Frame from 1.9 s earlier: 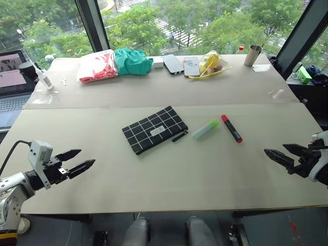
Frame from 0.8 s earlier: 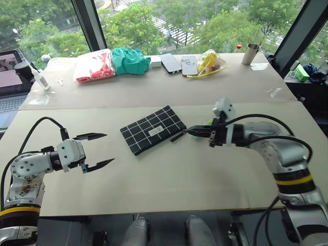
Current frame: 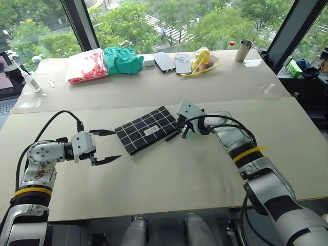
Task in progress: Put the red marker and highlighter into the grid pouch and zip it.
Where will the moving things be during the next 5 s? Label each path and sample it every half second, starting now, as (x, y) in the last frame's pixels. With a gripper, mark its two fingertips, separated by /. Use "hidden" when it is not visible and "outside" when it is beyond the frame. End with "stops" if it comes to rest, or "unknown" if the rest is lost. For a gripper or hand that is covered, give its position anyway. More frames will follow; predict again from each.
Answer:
black grid pouch: (148, 131) (151, 130) (153, 130) (152, 129) (154, 133) (154, 133) (157, 134) (159, 135) (159, 134) (155, 134) (158, 136)
left gripper: (116, 133)/(122, 155) (123, 130)/(125, 153) (135, 128)/(135, 150) (141, 142)/(142, 145) (139, 147)/(140, 149) (136, 146)/(136, 149) (136, 146)/(136, 149) stops
right gripper: (170, 123)/(170, 126) (170, 124)/(170, 127) (171, 125)/(171, 128) (171, 126)/(171, 129) (199, 119)/(191, 126) (198, 141)/(187, 149) (195, 141)/(183, 149) (190, 134)/(182, 141) (185, 137)/(183, 140) (173, 147)/(171, 150) (179, 145)/(177, 147)

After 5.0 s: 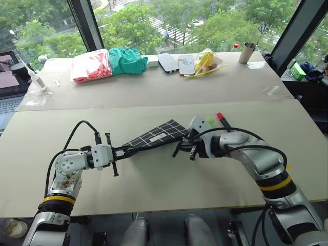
black grid pouch: (158, 136) (156, 132) (154, 133) (153, 132) (152, 131) (151, 130) (155, 136) (156, 134) stops
left gripper: (138, 148)/(138, 151) (137, 147)/(137, 150) (137, 147)/(137, 150) (137, 147)/(137, 150) (137, 148)/(137, 151) (137, 149)/(137, 152) (138, 148)/(138, 151) (138, 147)/(138, 150) (135, 147)/(135, 150) (131, 143)/(132, 147) (131, 141)/(132, 144)
right gripper: (179, 145)/(177, 147) (172, 142)/(170, 144) (168, 143)/(166, 146) (163, 146)/(162, 149) (159, 149)/(157, 152) (154, 151)/(152, 154) (164, 144)/(163, 147) (153, 149)/(152, 152) (174, 142)/(170, 152) (219, 124)/(209, 134) (235, 119)/(226, 127)

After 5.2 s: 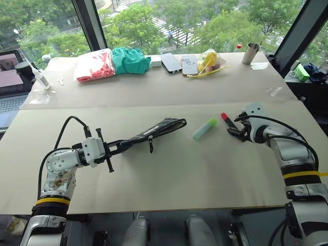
black grid pouch: (155, 133) (155, 133) (154, 134) (155, 133) (157, 133) (158, 134) (158, 135) (160, 136) stops
red and black marker: (233, 127) (219, 126) (201, 125) (191, 129) (190, 127) (187, 127) hidden hidden hidden hidden hidden
left gripper: (132, 141)/(133, 144) (132, 142)/(133, 145) (131, 144)/(132, 147) (133, 145)/(134, 148) (135, 146)/(136, 149) (136, 147)/(137, 150) (137, 147)/(138, 150) (138, 147)/(139, 150) (138, 148)/(139, 151) stops
right gripper: (234, 120)/(227, 129) (221, 121)/(216, 129) (204, 122)/(203, 128) (195, 126)/(195, 132) (194, 124)/(195, 129) (190, 124)/(191, 129) (168, 130)/(170, 135) (177, 127)/(178, 140) (197, 119)/(199, 138) (198, 119)/(204, 135) (196, 123)/(202, 133)

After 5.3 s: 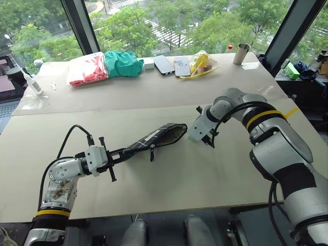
green highlighter: (200, 130) (202, 126) (208, 120) (181, 134) (160, 138) (163, 141) (171, 134) (174, 134) (171, 131) stops
left gripper: (134, 150)/(135, 153) (135, 147)/(136, 150) (135, 146)/(136, 149) (136, 146)/(137, 149) (137, 145)/(138, 148) (136, 146)/(137, 149) (136, 145)/(137, 148) (138, 145)/(139, 148) stops
right gripper: (195, 126)/(201, 133) (197, 122)/(199, 130) (206, 113)/(203, 123) (175, 127)/(176, 140) (156, 131)/(159, 145) (159, 135)/(162, 147) (166, 128)/(169, 140) (168, 125)/(173, 140) (168, 118)/(173, 138) (171, 114)/(174, 140) (183, 122)/(178, 143)

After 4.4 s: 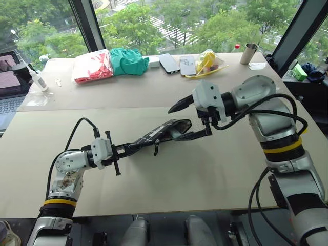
right gripper: (168, 113)/(173, 139) (181, 120)/(177, 142) (191, 122)/(180, 141) (189, 120)/(179, 141) (195, 116)/(186, 136) (192, 124)/(188, 132) (187, 129)/(186, 132) (189, 130)/(187, 132) (182, 135)/(180, 137) (167, 131)/(166, 134) (180, 134)/(179, 136)

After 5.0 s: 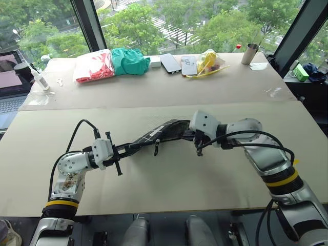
black grid pouch: (163, 133) (164, 133) (164, 133) (163, 133) (165, 136) (167, 136) (168, 137) (166, 143) (171, 152) (171, 154) (172, 156)
left gripper: (140, 144)/(141, 147) (140, 144)/(141, 147) (141, 144)/(142, 147) (141, 143)/(142, 147) (142, 144)/(143, 147) (143, 144)/(144, 147) (143, 146)/(143, 149) (143, 152)/(143, 155) (140, 152)/(140, 157) (123, 141)/(126, 150) (106, 130)/(112, 143)
right gripper: (180, 134)/(179, 136) (178, 145)/(170, 156) (165, 145)/(155, 158) (157, 144)/(151, 150) (173, 140)/(172, 143) (202, 135)/(200, 139) (228, 133)/(223, 143) (239, 137)/(232, 150) (239, 141)/(232, 153) (240, 138)/(231, 150) (240, 135)/(230, 147)

